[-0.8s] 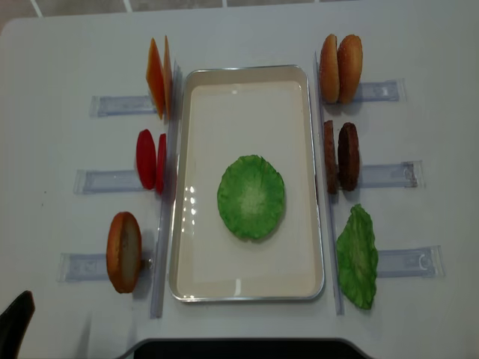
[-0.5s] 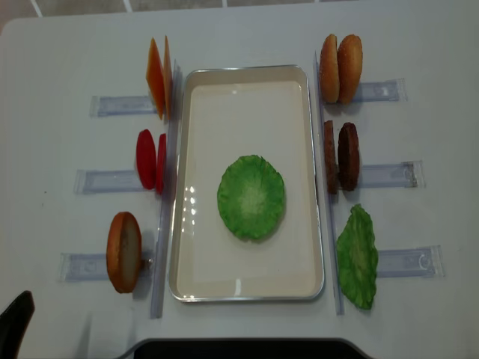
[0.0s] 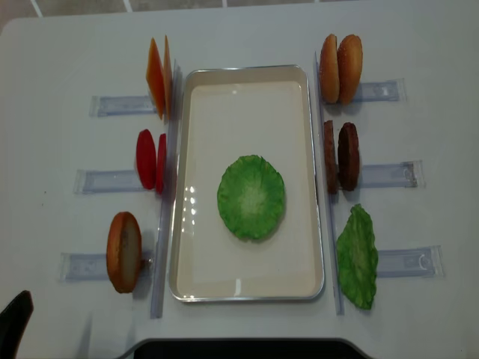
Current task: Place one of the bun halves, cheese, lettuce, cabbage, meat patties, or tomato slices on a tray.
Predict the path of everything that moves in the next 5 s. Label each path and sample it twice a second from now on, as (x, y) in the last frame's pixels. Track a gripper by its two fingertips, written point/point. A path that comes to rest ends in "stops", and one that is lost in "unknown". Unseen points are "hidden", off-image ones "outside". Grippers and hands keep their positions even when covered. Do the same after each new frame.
red tomato slice: (161, 164) (161, 164) (161, 164) (161, 164) (161, 164) (161, 164) (161, 164) (171, 163) (224, 160) (264, 157) (257, 161)
black robot gripper: (28, 292)/(0, 295) (29, 287)/(0, 292) (36, 250)/(5, 254) (66, 126)/(29, 129) (97, 98)/(61, 102) (122, 121)/(95, 123) (147, 143)/(130, 144) (177, 161)/(167, 160) (225, 156)/(216, 158) (261, 153)/(253, 157) (252, 155)/(246, 162)

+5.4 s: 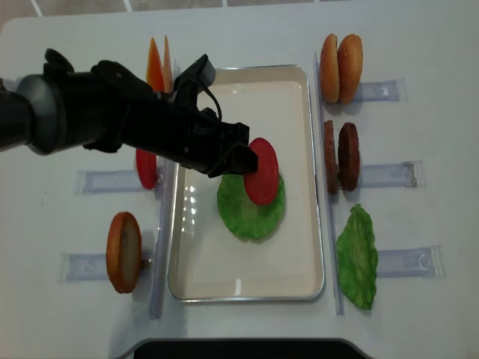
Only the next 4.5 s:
red tomato slice: (261, 171) (258, 184) (252, 190) (249, 194) stops
black robot gripper: (256, 165)/(250, 171) (254, 177)/(248, 183) (235, 161)/(220, 166) (185, 105)/(155, 106) (75, 76)/(41, 79) (43, 156)/(9, 159) (45, 235)/(10, 236) (31, 278)/(4, 280) (11, 285)/(0, 294) (11, 286)/(0, 295)

